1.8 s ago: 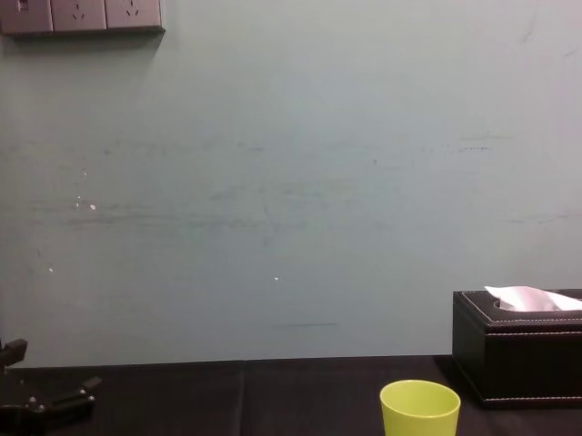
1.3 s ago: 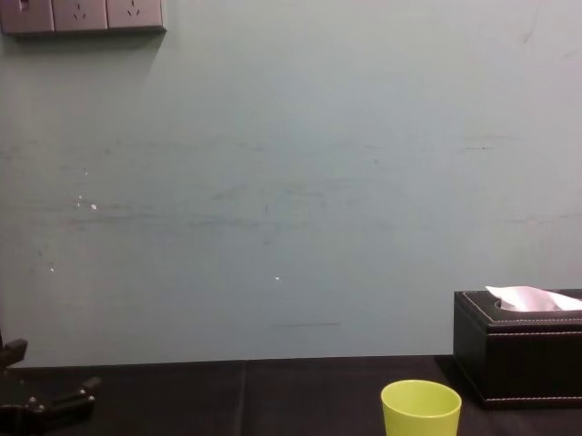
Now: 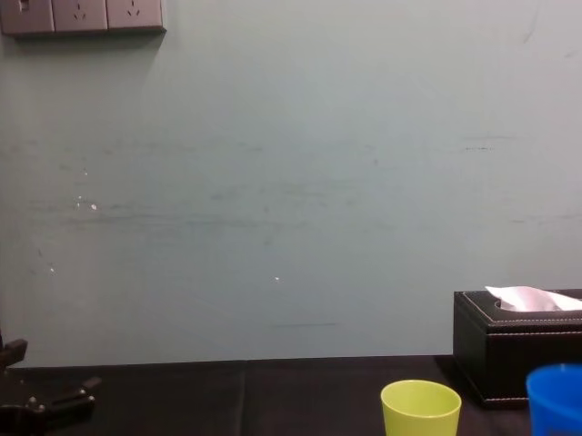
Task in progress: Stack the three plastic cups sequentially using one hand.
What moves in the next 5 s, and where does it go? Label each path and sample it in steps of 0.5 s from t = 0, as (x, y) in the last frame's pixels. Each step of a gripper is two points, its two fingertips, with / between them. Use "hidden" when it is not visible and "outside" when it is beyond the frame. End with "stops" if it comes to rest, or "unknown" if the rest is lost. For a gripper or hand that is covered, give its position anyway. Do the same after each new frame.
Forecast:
blue plastic cup: (576, 432) (531, 347) (483, 322) (460, 332) (437, 341) (421, 353) (421, 363) (421, 380) (421, 421) stops
right gripper: outside (493, 343)/(538, 317) (445, 316)/(488, 294) (422, 326)/(465, 302) (400, 335)/(441, 310) (385, 347)/(426, 320) (385, 356)/(426, 329) (384, 358)/(427, 329) (382, 360)/(429, 326) (410, 366)/(452, 326) (474, 401)/(500, 359)

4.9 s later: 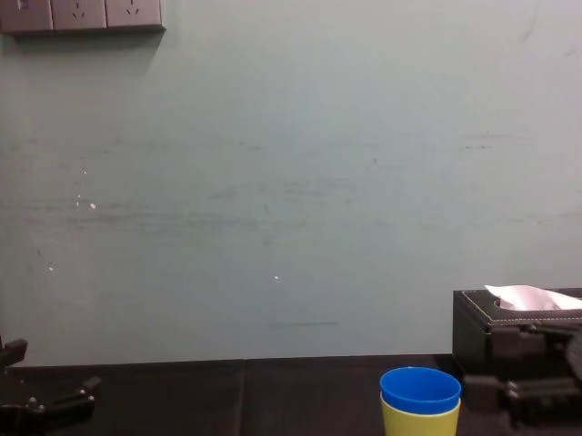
purple plastic cup: hidden hidden hidden hidden hidden hidden hidden hidden hidden (398, 425) (425, 368)
right gripper: (467, 392)/(496, 342) (500, 434)/(518, 425) outside outside outside outside outside outside outside (390, 424)/(437, 416) (404, 364)/(445, 328)

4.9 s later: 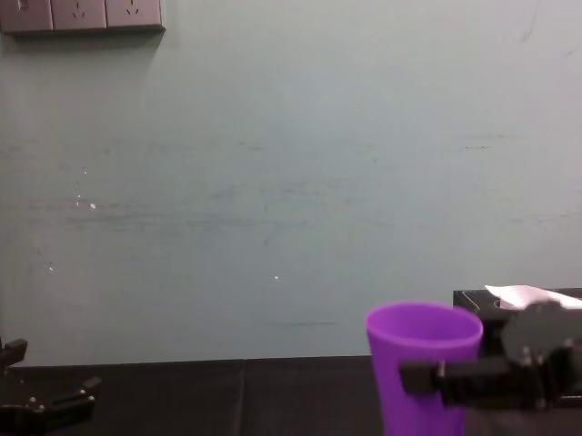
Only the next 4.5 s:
purple plastic cup: (425, 379) (428, 324) (423, 324) (419, 336) (418, 352) (420, 386) (421, 409) stops
right gripper: (404, 377)/(446, 338) (406, 314)/(444, 289) (399, 313)/(434, 292) (395, 326)/(428, 303) (395, 343)/(427, 320) (393, 347)/(433, 321) (414, 349)/(461, 320) (472, 353)/(520, 320) (525, 362)/(570, 327) (554, 385)/(580, 351)

